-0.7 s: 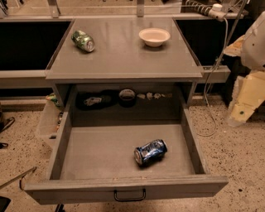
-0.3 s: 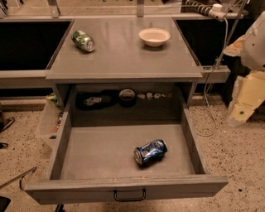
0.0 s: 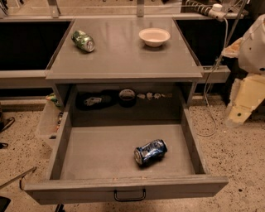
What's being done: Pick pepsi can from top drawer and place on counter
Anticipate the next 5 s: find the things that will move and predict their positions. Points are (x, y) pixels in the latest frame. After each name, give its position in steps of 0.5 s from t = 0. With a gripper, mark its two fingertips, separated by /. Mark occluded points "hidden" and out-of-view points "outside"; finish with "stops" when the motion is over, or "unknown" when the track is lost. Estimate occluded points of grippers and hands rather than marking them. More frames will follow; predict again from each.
blue pepsi can: (151, 152) (151, 152) (151, 152) (151, 152) (151, 152) (151, 152) (151, 152) (151, 152) (150, 150) (150, 146) (150, 131)
robot gripper: (230, 125)/(222, 53) (211, 140)/(205, 74) (198, 150)/(194, 88) (190, 155)/(187, 96) (178, 159)/(174, 105) (163, 165)/(157, 118) (159, 168)/(151, 123) (157, 167)/(151, 125) (154, 161)/(150, 131) (152, 155)/(150, 135) (153, 141)/(151, 120)

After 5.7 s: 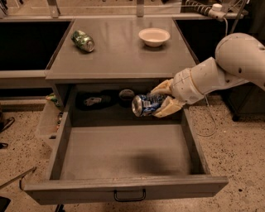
blue pepsi can: (150, 104) (147, 98) (138, 77) (133, 55) (137, 29) (139, 14) (140, 33) (143, 54) (144, 58) stops
robot gripper: (154, 115)/(151, 93) (151, 108)/(147, 86) (144, 86)/(137, 64) (139, 64)/(132, 42) (140, 39)/(136, 18) (141, 25)/(140, 4) (142, 42)/(141, 24) (145, 62)/(143, 46) (147, 66)/(145, 50) stops

